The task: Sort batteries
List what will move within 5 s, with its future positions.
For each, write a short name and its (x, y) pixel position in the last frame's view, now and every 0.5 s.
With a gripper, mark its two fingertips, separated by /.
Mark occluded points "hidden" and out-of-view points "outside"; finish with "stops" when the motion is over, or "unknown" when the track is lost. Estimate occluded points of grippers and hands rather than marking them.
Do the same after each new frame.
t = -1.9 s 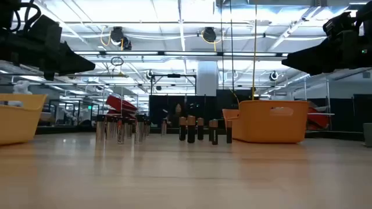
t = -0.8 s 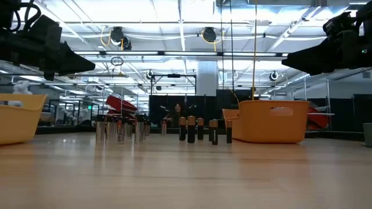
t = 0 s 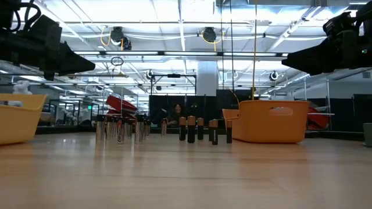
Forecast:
robot's left gripper: (94, 68)/(95, 66) (94, 68)/(95, 66) (94, 68)/(95, 66) (94, 68)/(95, 66) (93, 66)/(95, 65) (94, 40)/(95, 39) (94, 36)/(95, 35) (107, 49)/(108, 48) (121, 58)/(124, 57) (130, 74)/(134, 72) (124, 96)/(127, 96)
robot's right gripper: (288, 57)/(282, 62) (288, 57)/(282, 62) (287, 56)/(282, 60) (287, 45)/(282, 61) (283, 54)/(285, 70) (283, 55)/(286, 71) (283, 52)/(284, 70) (276, 51)/(279, 63) (253, 50)/(254, 57) (238, 66)/(240, 70) (228, 63)/(232, 66)

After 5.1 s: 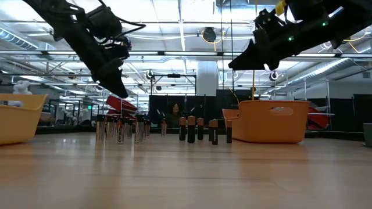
silver and black battery: (133, 126) (133, 126) (133, 126) (133, 126) (133, 126) hidden (110, 70) (52, 69) hidden hidden hidden
yellow plastic basket: (8, 119) (8, 119) (8, 119) (8, 119) (8, 119) (8, 119) (8, 119) (8, 119) (8, 119) (9, 120) (20, 122)
robot's left gripper: (124, 98)/(127, 98) (121, 109)/(123, 109) (122, 113)/(124, 116) (125, 116)/(127, 118) (126, 129)/(129, 132) (124, 132)/(125, 133) (130, 83)/(131, 82) (48, 72)/(48, 69) outside (25, 135)/(22, 137) (53, 127)/(45, 135)
robot's right gripper: (228, 66)/(232, 67) (224, 73)/(228, 73) (224, 75)/(228, 75) (225, 77)/(229, 76) (225, 79)/(229, 79) (226, 80)/(229, 79) (226, 80)/(229, 80) (226, 80)/(229, 80) (230, 82)/(232, 82) (232, 77)/(234, 78) (233, 76)/(234, 78)

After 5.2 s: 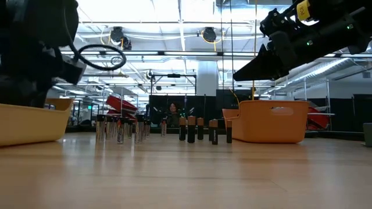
silver and black battery: (100, 128) (100, 128) (100, 128) (100, 128) (100, 128) (100, 128) (102, 128) (90, 101) hidden hidden hidden
robot's left gripper: (36, 118)/(28, 126) (58, 96)/(50, 101) (65, 101)/(59, 102) (95, 100)/(90, 100) (102, 112)/(99, 116) (105, 125)/(104, 129) (108, 128)/(108, 129) (105, 103)/(104, 103) outside outside (2, 89)/outside

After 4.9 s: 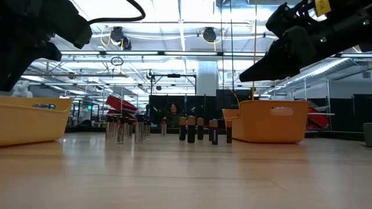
robot's left gripper: (1, 89)/outside (13, 91)/(7, 90) (25, 91)/(16, 91) (74, 88)/(68, 89) (116, 97)/(113, 99) (133, 99)/(132, 103) (134, 97)/(133, 102) (155, 81)/(156, 83) (164, 98)/(165, 97) (167, 113)/(168, 114) (166, 122)/(167, 124)
robot's right gripper: (240, 76)/(240, 78) (240, 76)/(240, 78) (240, 77)/(240, 78) (241, 83)/(242, 84) (241, 94)/(241, 94) (242, 87)/(243, 87) (241, 79)/(242, 79) (241, 79)/(242, 77) (242, 80)/(242, 78) (243, 83)/(244, 80) (246, 88)/(246, 85)

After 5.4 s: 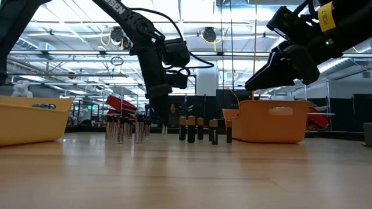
silver and black battery: (164, 127) (169, 90) (59, 52) hidden hidden hidden hidden hidden hidden hidden hidden
robot's left gripper: (166, 126)/(166, 126) (169, 84)/(170, 84) (64, 52)/(63, 49) (25, 77)/(19, 74) (111, 63)/(112, 65) (135, 63)/(135, 67) (133, 87)/(132, 88) (141, 97)/(137, 97) (133, 114)/(129, 115) (130, 124)/(127, 125) (129, 124)/(128, 125)
robot's right gripper: (246, 87)/(246, 85) (244, 84)/(245, 82) (243, 82)/(244, 81) (240, 77)/(241, 77) (239, 74)/(240, 71) (228, 56)/(231, 55) (227, 46)/(230, 45) (228, 56)/(231, 56) stops

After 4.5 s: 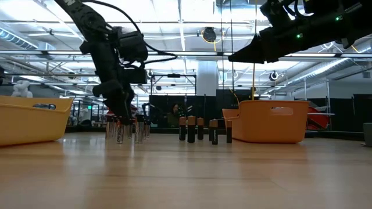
silver and black battery: (126, 127) (127, 126) (121, 111) (98, 62) hidden hidden hidden hidden hidden hidden hidden
robot's left gripper: (130, 124)/(127, 125) (129, 124)/(128, 125) (135, 113)/(134, 113) (81, 61)/(80, 57) (25, 99)/(24, 96) (59, 82)/(57, 72) (115, 86)/(114, 84) (121, 105)/(117, 105) (120, 116)/(117, 117) (117, 126)/(115, 127) (116, 128)/(116, 128)

